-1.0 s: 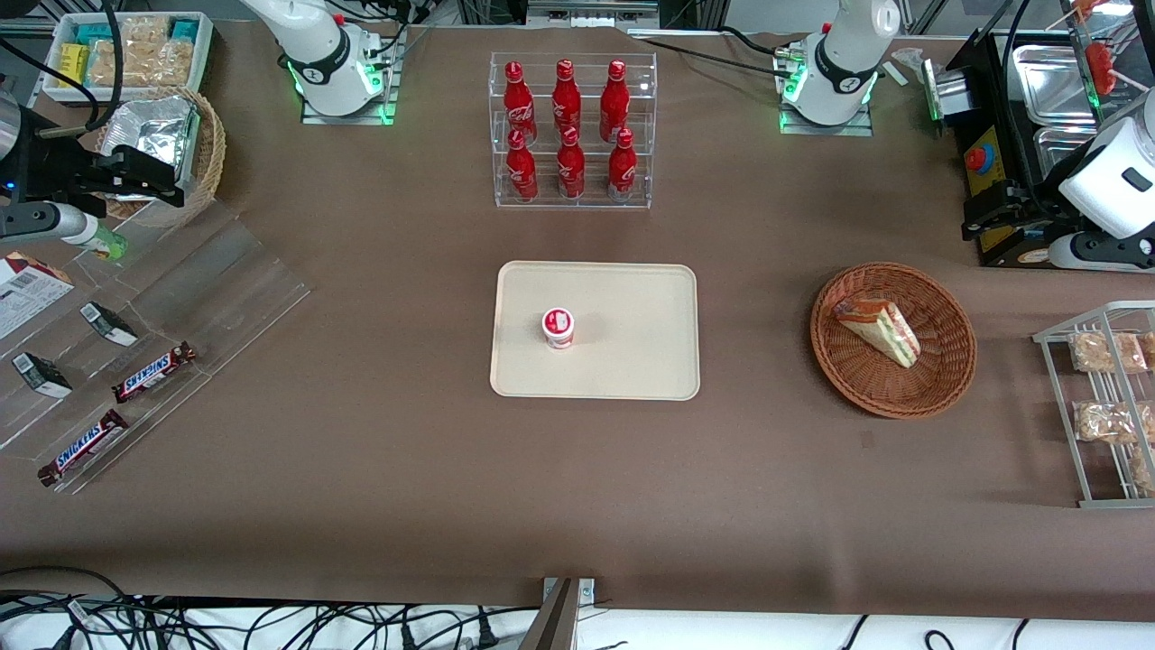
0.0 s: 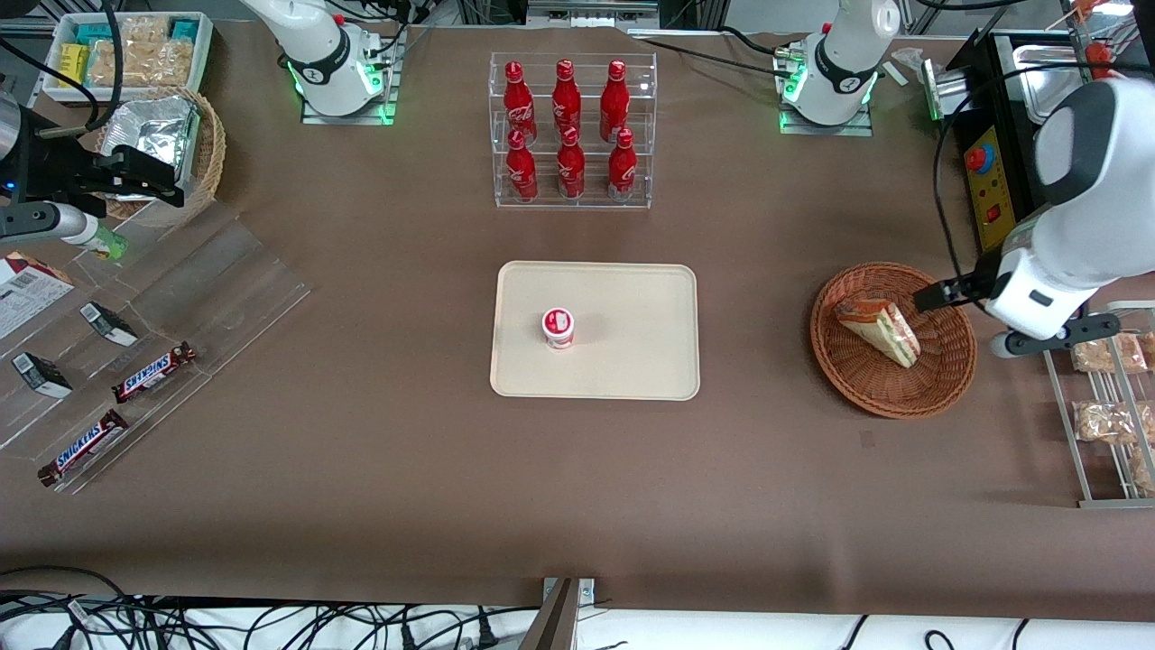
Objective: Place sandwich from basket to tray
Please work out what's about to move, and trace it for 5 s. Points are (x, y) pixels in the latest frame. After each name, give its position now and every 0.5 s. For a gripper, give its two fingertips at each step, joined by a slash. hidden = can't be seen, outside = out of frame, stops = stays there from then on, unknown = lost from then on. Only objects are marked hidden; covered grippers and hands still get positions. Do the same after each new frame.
wrapped triangular sandwich: (881, 330) (881, 330) (881, 330) (881, 330) (881, 330) (885, 329) (891, 327) (887, 323) (775, 301) (703, 299) (660, 310)
gripper: (921, 306)/(982, 292) (886, 338)/(929, 309) (882, 347)/(917, 312) (873, 343)/(904, 308) (872, 337)/(897, 309) (881, 331)/(891, 320) (918, 321)/(926, 315) (890, 309)/(901, 307) (777, 273)/(788, 275) (700, 270)/(710, 271) (654, 288)/(664, 288)

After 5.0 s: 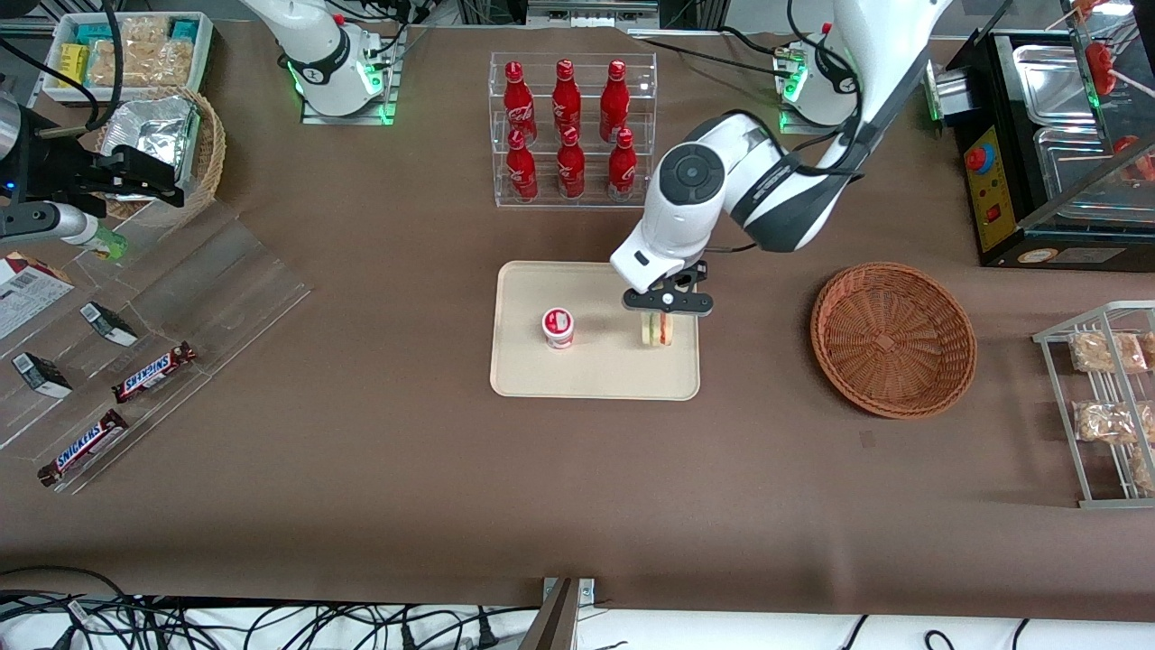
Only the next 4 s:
gripper: (653, 289)/(662, 290) (645, 303)/(654, 304) (642, 307)/(650, 307) (633, 308)/(658, 308) (629, 309)/(679, 306) (680, 324)/(737, 308) (749, 307)/(808, 281) (825, 290)/(889, 272) (948, 242)/(1020, 240)

